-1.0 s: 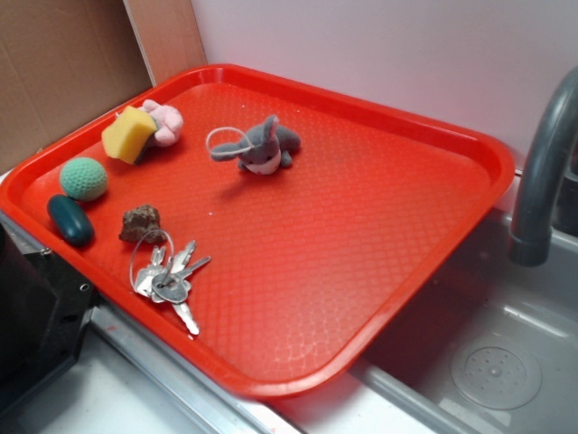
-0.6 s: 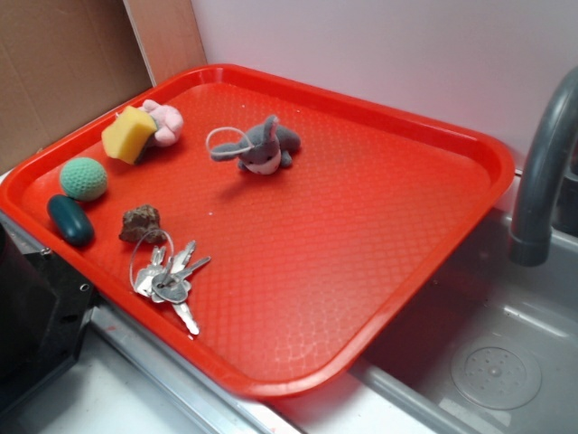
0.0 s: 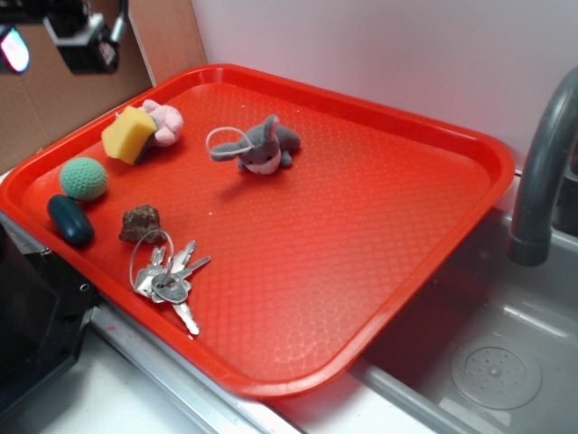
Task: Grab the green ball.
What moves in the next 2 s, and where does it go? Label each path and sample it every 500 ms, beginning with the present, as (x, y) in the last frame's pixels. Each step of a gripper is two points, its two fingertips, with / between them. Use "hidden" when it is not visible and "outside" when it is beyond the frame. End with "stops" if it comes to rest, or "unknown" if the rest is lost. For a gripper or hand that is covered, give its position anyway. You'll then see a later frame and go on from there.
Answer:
green crocheted ball: (83, 179) (84, 179) (86, 179) (89, 179) (98, 83)
robot's right gripper: (34, 77)/(104, 78) (11, 154)/(74, 152) (78, 182)/(125, 187) (102, 192)/(138, 201) (100, 115)/(127, 122)

